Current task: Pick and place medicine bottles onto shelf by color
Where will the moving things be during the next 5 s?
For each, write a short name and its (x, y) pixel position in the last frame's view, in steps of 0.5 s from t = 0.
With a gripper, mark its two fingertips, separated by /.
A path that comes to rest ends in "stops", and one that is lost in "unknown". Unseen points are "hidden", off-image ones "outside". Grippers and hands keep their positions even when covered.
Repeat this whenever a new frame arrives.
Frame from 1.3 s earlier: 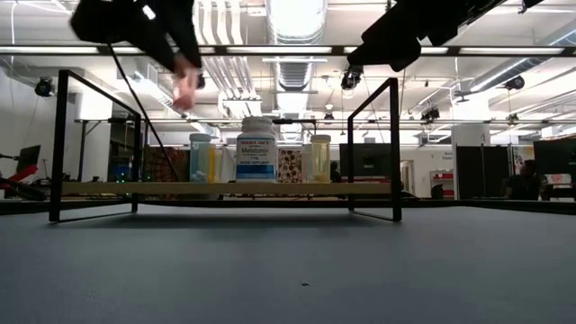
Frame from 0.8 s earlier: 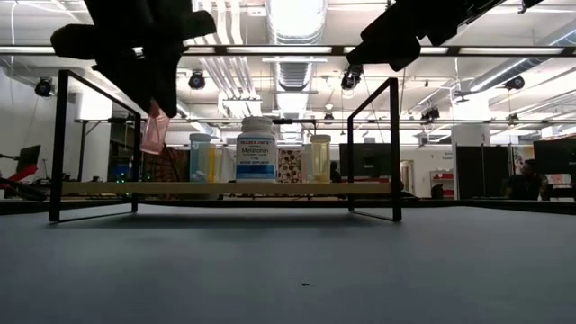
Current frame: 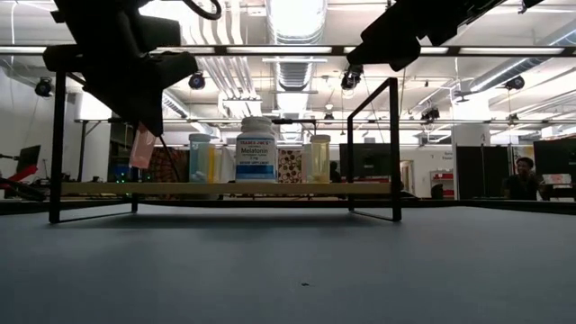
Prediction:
pink pill bottle: (144, 143) (145, 145) (146, 147) (148, 148) (142, 153) (141, 155) stops
robot's left gripper: (146, 127)/(157, 129) (154, 122)/(167, 123) (177, 96)/(190, 94) (152, 127)/(162, 131) (146, 132)/(157, 137) (143, 134)/(155, 138) (131, 135)/(151, 144) (134, 113)/(151, 121) (170, 51)/(164, 46) (147, 105)/(147, 105) (139, 128)/(139, 128)

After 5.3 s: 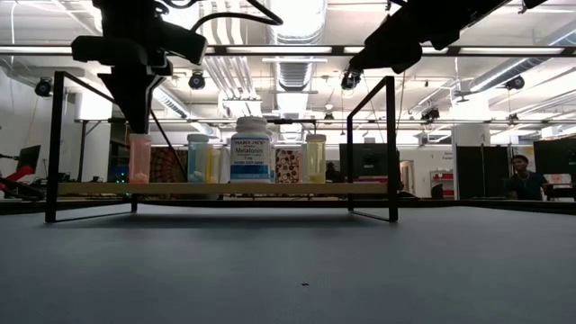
robot's left gripper: (139, 129)/(139, 129) (147, 120)/(147, 120) (144, 128)/(144, 128) (138, 130)/(138, 130) (116, 128)/(116, 128) (118, 126)/(118, 126) (136, 124)/(136, 124) (135, 129)/(135, 129) (219, 98)/(219, 98) (217, 112)/(217, 112) (200, 124)/(200, 124)

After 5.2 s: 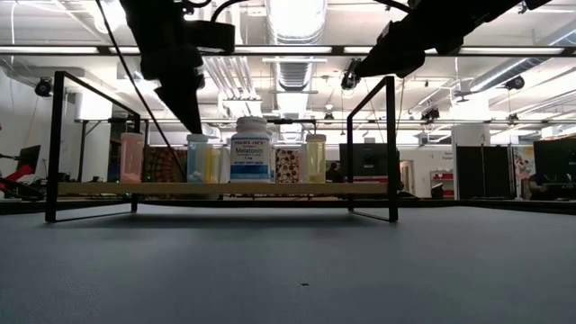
robot's left gripper: (195, 131)/(195, 131) (193, 131)/(193, 131) (191, 130)/(191, 130) (207, 105)/(207, 105) outside (274, 6)/(274, 6) (272, 16)/(272, 16) (272, 16)/(272, 16) (273, 14)/(273, 14) stops
robot's right gripper: (371, 59)/(357, 75) (371, 59)/(357, 75) (371, 60)/(357, 75) (375, 64)/(361, 80) (441, 55)/(422, 95) (500, 94)/(487, 132) (572, 145)/(572, 150) outside outside outside outside

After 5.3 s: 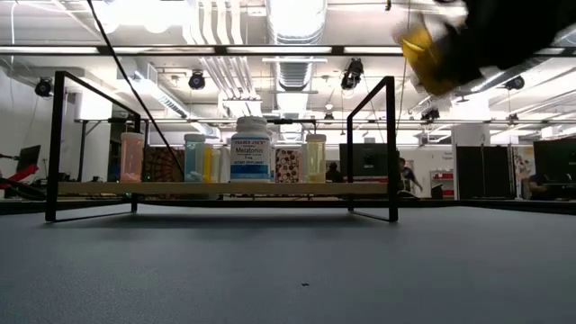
amber pill bottle: (425, 58) (364, 2) (340, 13) (341, 13) (341, 14) (341, 14) (341, 14) (341, 14) (341, 16) (340, 18) (334, 21)
robot's right gripper: (437, 87)/(424, 94) outside (329, 20)/(325, 28) (330, 21)/(325, 29) (329, 24)/(324, 31) (329, 24)/(324, 31) (329, 24)/(324, 31) (329, 24)/(324, 31) (329, 24)/(324, 31) (330, 28)/(325, 35) (334, 22)/(323, 40)

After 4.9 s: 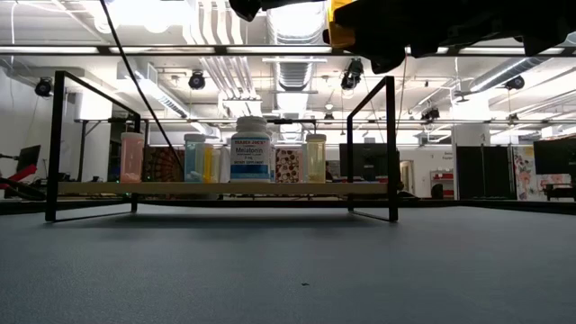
amber pill bottle: (341, 20) (306, 26) (229, 72) (183, 101) (184, 103) (185, 105) (188, 87) (198, 50) (199, 40) (201, 38) (217, 20)
robot's left gripper: outside (304, 3)/outside (204, 53)/(210, 54) (173, 104)/(181, 105) (170, 118)/(178, 119) (179, 112)/(187, 113) (186, 80)/(192, 81) (208, 27)/(207, 25) (199, 25)/(200, 19) (198, 30)/(201, 26) (210, 1)/outside
robot's right gripper: (333, 23)/(323, 40) (343, 15)/(331, 36) (351, 32)/(343, 50) (352, 31)/(343, 50) (352, 32)/(343, 50) (352, 32)/(343, 51) (317, 6)/(317, 25) (259, 53)/(261, 58) (233, 45)/(231, 53) (220, 34)/(221, 45) (214, 16)/(216, 29)

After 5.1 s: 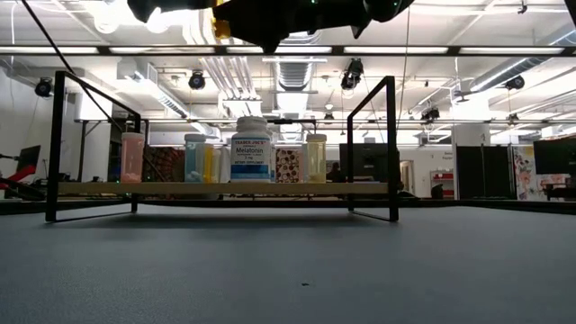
amber pill bottle: (221, 15) (228, 14) (229, 21) (229, 33) (225, 41) (219, 45) (212, 49) (210, 52) stops
robot's left gripper: (214, 2)/outside outside outside outside outside (201, 9)/(206, 0) (205, 38)/(212, 30) (212, 39)/(217, 34) stops
robot's right gripper: (213, 13)/(215, 27) (213, 17)/(214, 22) (214, 19)/(215, 25) (225, 43)/(225, 48) (203, 36)/(205, 41) (198, 49)/(200, 54) (198, 52)/(200, 57) (197, 53)/(200, 58) (198, 54)/(200, 59) (197, 55)/(202, 64) (199, 61)/(205, 70)

